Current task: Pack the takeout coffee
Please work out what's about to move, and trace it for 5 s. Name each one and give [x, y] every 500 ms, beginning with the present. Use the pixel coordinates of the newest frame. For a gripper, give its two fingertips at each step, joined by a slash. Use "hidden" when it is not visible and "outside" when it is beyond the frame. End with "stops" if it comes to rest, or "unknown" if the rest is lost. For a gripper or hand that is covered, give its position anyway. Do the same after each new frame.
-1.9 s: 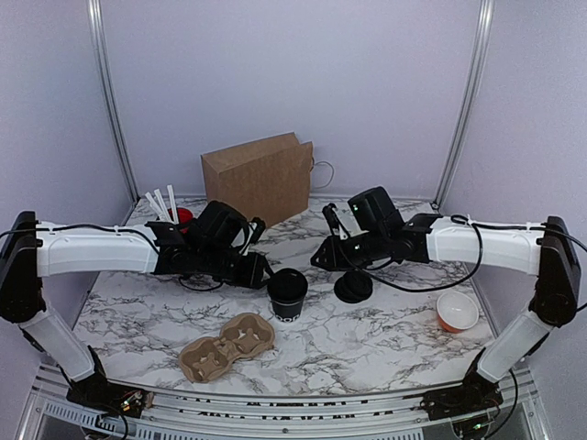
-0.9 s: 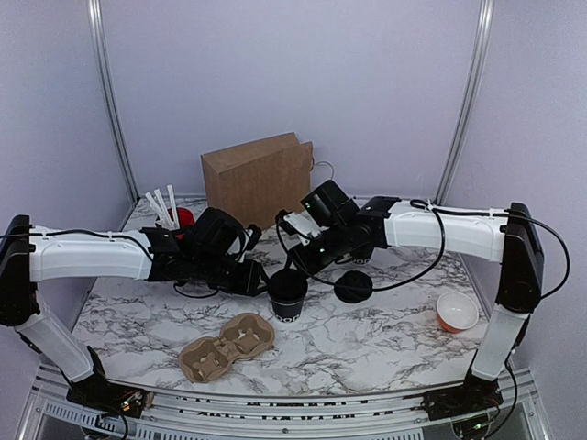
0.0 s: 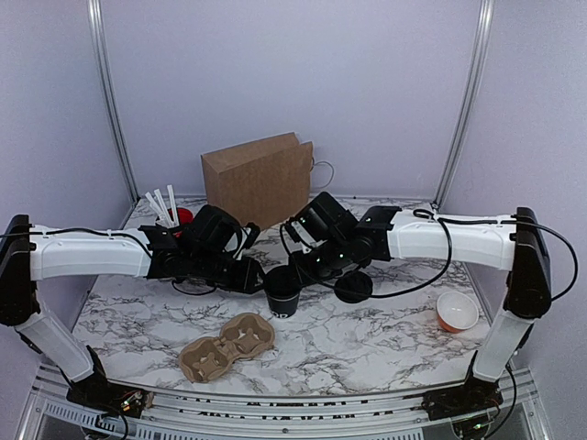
robot's right gripper: [288, 279]/[300, 276] [304, 261]/[315, 261] [301, 269]/[308, 268] [301, 271]/[305, 271] [301, 273]/[302, 273] [299, 276]/[300, 276] [299, 279]/[300, 279] stops

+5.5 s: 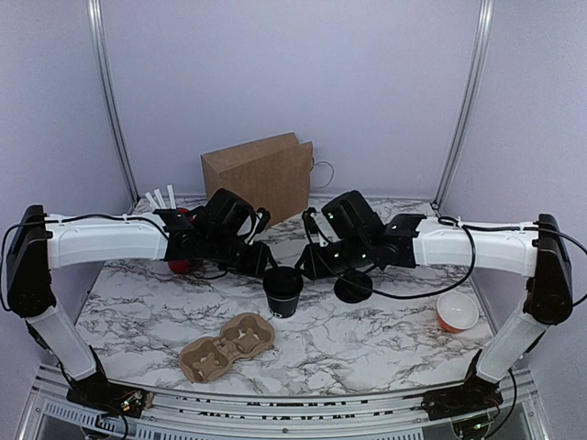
robot's left gripper: [264, 267]/[276, 269] [261, 276]/[272, 277] [260, 279]/[272, 280] [260, 276]/[271, 276] [255, 274]/[266, 275] [254, 284]/[265, 283] stops
robot's right gripper: [296, 268]/[304, 267] [286, 265]/[295, 262] [286, 273]/[294, 269] [293, 268]/[296, 266] [297, 265]/[300, 265] [302, 268]/[308, 266] [307, 272]/[313, 271] [303, 276]/[308, 275] [302, 279]/[307, 278] stops

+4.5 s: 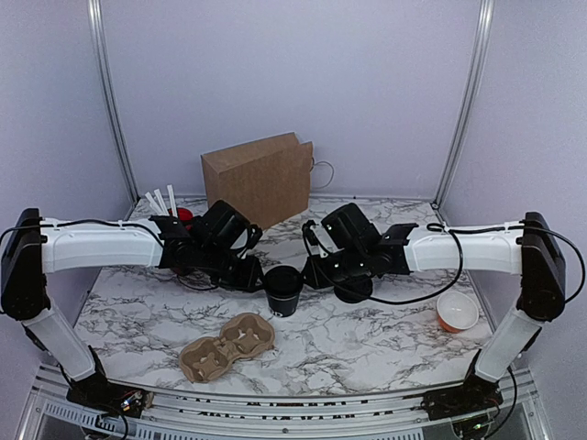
robot's left gripper: [257, 286]/[266, 287] [258, 287]/[266, 288] [259, 289]/[267, 290] [260, 287]/[268, 288] [263, 287]/[271, 289] [265, 275]/[273, 277] [248, 264]/[257, 264] [248, 253]/[257, 253] [242, 275]/[251, 274] [253, 287]/[262, 287] [258, 288]/[267, 288]
robot's right gripper: [300, 280]/[305, 279] [300, 280]/[305, 279] [299, 279]/[304, 278] [299, 277]/[304, 276] [298, 275]/[304, 274] [295, 270]/[301, 269] [295, 273]/[300, 272] [288, 279]/[297, 277] [288, 251]/[296, 249] [281, 258]/[288, 256] [279, 260]/[286, 258]

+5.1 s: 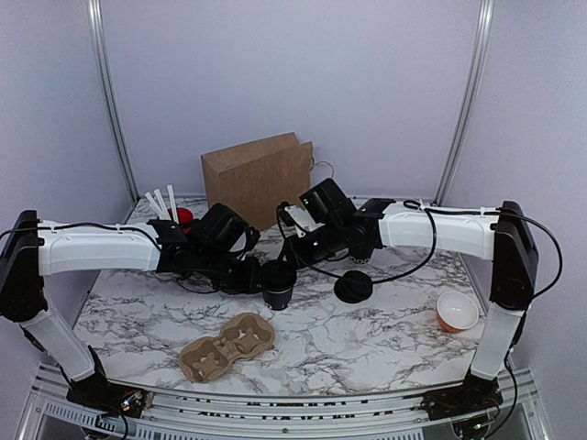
black lidded coffee cup: [277, 283] [280, 281] [284, 279] [290, 277] [298, 276] [305, 274] stops
robot's left gripper: [259, 288]/[268, 288] [255, 284]/[264, 283] [260, 277]/[268, 276] [261, 267]/[269, 267] [274, 261]/[283, 261] [279, 255]/[287, 255] [275, 257]/[283, 257] [280, 263]/[288, 262] [281, 268]/[289, 267] stops
robot's right gripper: [279, 262]/[286, 260] [278, 266]/[285, 264] [276, 271]/[284, 269] [280, 264]/[288, 262] [310, 248]/[319, 247] [324, 257]/[332, 257] [324, 256]/[331, 256] [324, 261]/[330, 262] [323, 264]/[329, 264] stops

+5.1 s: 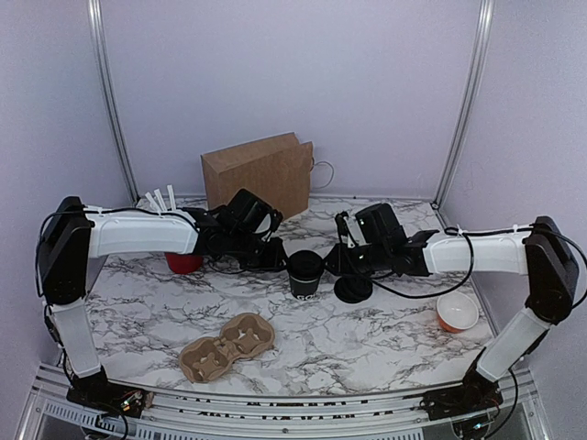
robot's left gripper: [283, 272]/[288, 271] [282, 274]/[288, 274] [283, 275]/[288, 275] [284, 276]/[289, 275] [285, 270]/[290, 270] [288, 274]/[295, 274] [290, 286]/[296, 286] [285, 258]/[294, 258] [285, 250]/[303, 251] [285, 256]/[303, 257] [286, 256]/[303, 257]
robot's right gripper: [321, 267]/[326, 267] [321, 269]/[326, 270] [320, 270]/[326, 271] [322, 270]/[327, 270] [322, 266]/[328, 266] [322, 260]/[328, 260] [320, 260]/[327, 259] [327, 253]/[335, 253] [312, 279]/[320, 277] [310, 272]/[318, 272] [311, 272]/[319, 272]

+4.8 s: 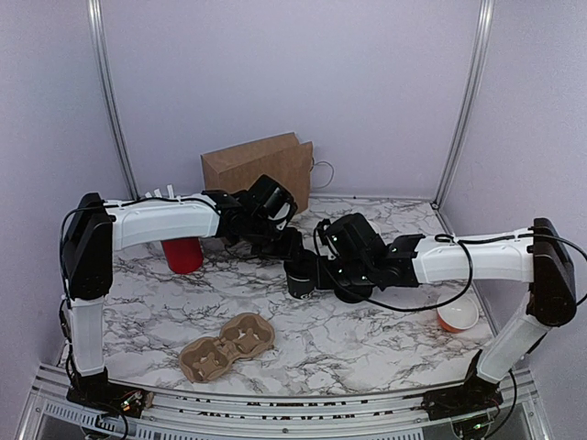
black lidded coffee cup: [302, 273] [301, 271] [302, 269] [302, 269] [302, 269] [301, 269] [298, 265] [297, 265] [298, 265] [295, 263] [289, 266]
robot's left gripper: [286, 256]/[303, 257] [285, 257]/[302, 257] [284, 257]/[302, 258] [284, 247]/[303, 246] [273, 236]/[290, 234] [268, 247]/[285, 246] [268, 246]/[285, 244] [270, 245]/[285, 244] [275, 252]/[288, 252] [279, 258]/[290, 258] [271, 246]/[283, 245]
robot's right gripper: [309, 274]/[318, 273] [311, 271]/[319, 271] [320, 294]/[328, 294] [327, 278]/[335, 278] [315, 254]/[326, 255] [307, 261]/[318, 262] [306, 263]/[315, 263] [308, 255]/[318, 255] [310, 253]/[321, 253] [305, 251]/[313, 251] [301, 247]/[304, 247]

